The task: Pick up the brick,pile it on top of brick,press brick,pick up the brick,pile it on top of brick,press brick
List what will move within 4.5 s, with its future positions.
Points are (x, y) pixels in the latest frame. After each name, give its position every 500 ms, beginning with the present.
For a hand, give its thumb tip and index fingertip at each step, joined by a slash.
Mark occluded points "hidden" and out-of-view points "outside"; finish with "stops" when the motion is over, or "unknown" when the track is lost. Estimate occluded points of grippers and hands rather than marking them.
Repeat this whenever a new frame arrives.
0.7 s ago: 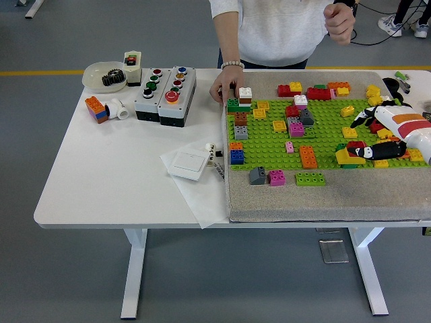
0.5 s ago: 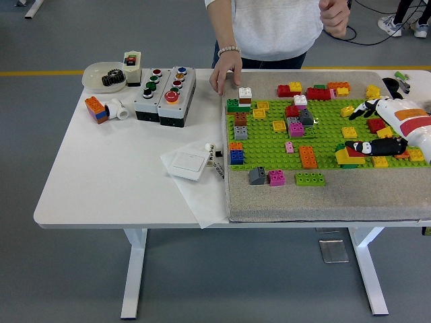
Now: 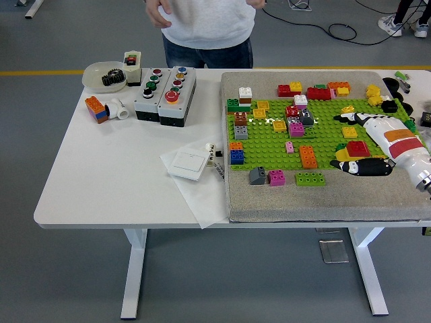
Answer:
five-fingered robot hand: (331, 163)/(334, 118) (322, 167)/(330, 126) (328, 158)/(338, 127) (397, 148)/(385, 116) (415, 150)/(398, 117) (418, 152)/(399, 119) (420, 151)/(401, 119) (422, 150)/(403, 118) stops

